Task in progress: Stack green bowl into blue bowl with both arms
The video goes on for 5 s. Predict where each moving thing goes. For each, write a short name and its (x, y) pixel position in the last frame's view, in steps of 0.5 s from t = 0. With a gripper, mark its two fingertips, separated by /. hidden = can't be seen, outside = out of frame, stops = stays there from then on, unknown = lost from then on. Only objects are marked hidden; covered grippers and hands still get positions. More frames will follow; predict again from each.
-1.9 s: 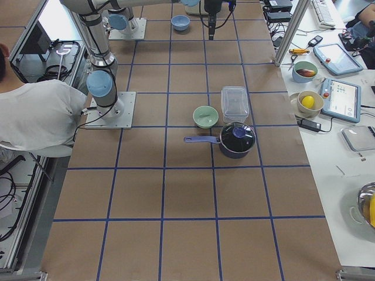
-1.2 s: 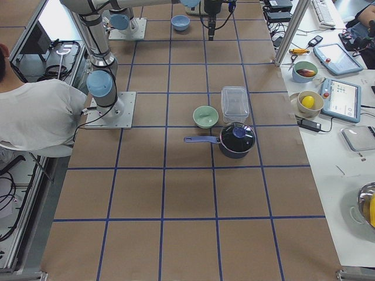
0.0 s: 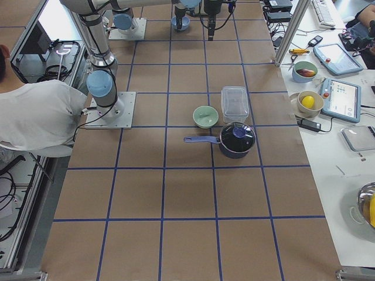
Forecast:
blue bowl: (180, 23) (189, 30) (197, 36) (204, 44) (211, 51) (215, 57) hidden hidden (213, 57) hidden hidden
green bowl: (206, 117) (206, 117) (206, 117) (206, 117) (206, 117) (206, 117) (206, 117) (206, 117) (206, 115) (206, 103) (207, 90)
left gripper: (179, 29)/(179, 26) (189, 35)/(190, 32) (199, 41)/(200, 38) (206, 47)/(206, 44) (211, 53)/(211, 51) (216, 50)/(216, 48) (221, 32)/(220, 29) outside outside outside outside
right gripper: (211, 40)/(211, 38) (211, 41)/(211, 39) (210, 41)/(210, 39) (211, 46)/(211, 44) (212, 53)/(212, 50) (211, 69)/(212, 66) (206, 104)/(208, 100) (206, 118)/(208, 113) (206, 129)/(207, 124) (207, 117)/(208, 112) (208, 104)/(209, 101)

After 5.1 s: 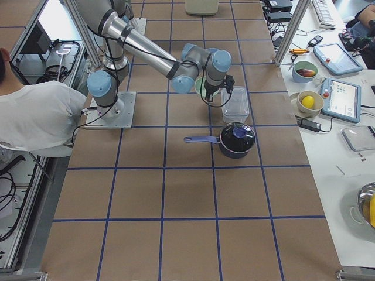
green bowl: (207, 87) (214, 65) (218, 48) (216, 51) (215, 53) stops
right gripper: (209, 101)/(209, 98) (212, 76)/(213, 73) (215, 57)/(215, 55) (214, 60)/(215, 57) (214, 60)/(214, 58) (213, 60)/(214, 57) (210, 55)/(211, 51) (206, 47)/(207, 44) (202, 40)/(203, 38) (204, 42)/(204, 39) (205, 43)/(205, 41)

